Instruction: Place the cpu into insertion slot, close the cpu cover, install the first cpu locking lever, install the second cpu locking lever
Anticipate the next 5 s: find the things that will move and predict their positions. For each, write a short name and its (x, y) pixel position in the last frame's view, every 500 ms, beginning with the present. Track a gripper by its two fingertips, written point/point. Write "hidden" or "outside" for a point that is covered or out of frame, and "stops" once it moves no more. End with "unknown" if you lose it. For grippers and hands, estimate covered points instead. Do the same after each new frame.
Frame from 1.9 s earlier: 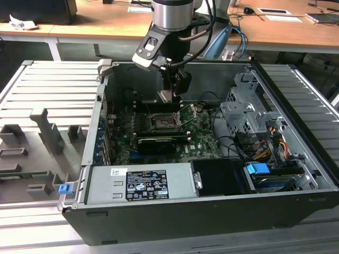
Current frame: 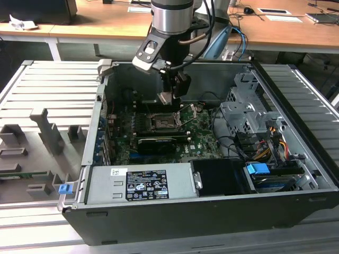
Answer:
silver square CPU: (166, 98) (166, 98) (166, 99) (165, 99) (165, 101) (165, 103) (165, 106) (165, 108) (164, 111) (164, 113) (163, 116)
gripper: (174, 105)/(167, 94) (174, 105)/(167, 95) (174, 106)/(167, 95) (174, 106)/(167, 96) (173, 108)/(167, 97) (172, 111)/(169, 99) (172, 114)/(169, 102) (171, 116)/(169, 105) (171, 118)/(168, 107) (168, 122)/(166, 111) (167, 124)/(165, 113)

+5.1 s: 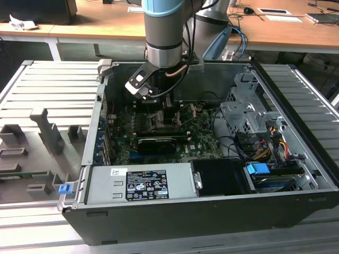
gripper: (167, 124)/(165, 113) (167, 125)/(165, 114) (166, 126)/(165, 115) (166, 127)/(164, 116) (166, 127)/(164, 116) (166, 128)/(164, 117) (166, 128)/(164, 117) (166, 128)/(164, 117) (166, 127)/(164, 114) (165, 122)/(165, 119) (165, 120)/(165, 120)

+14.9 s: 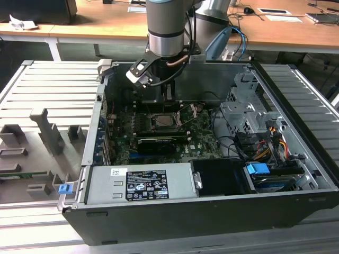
gripper: (167, 112)/(167, 112) (167, 111)/(167, 111) (169, 111)/(169, 111) (170, 111)/(170, 111) (171, 111)/(171, 111) (173, 111)/(173, 111) (174, 111)/(174, 111) (176, 111)/(176, 111) (177, 111)/(177, 111) stops

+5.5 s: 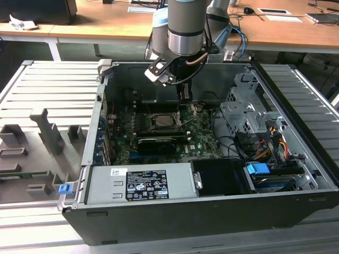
gripper: (181, 111)/(181, 111) (183, 111)/(183, 111) (184, 111)/(184, 111) (190, 110)/(190, 110) (193, 110)/(193, 110) (195, 110)/(195, 110) (196, 110)/(196, 110) stops

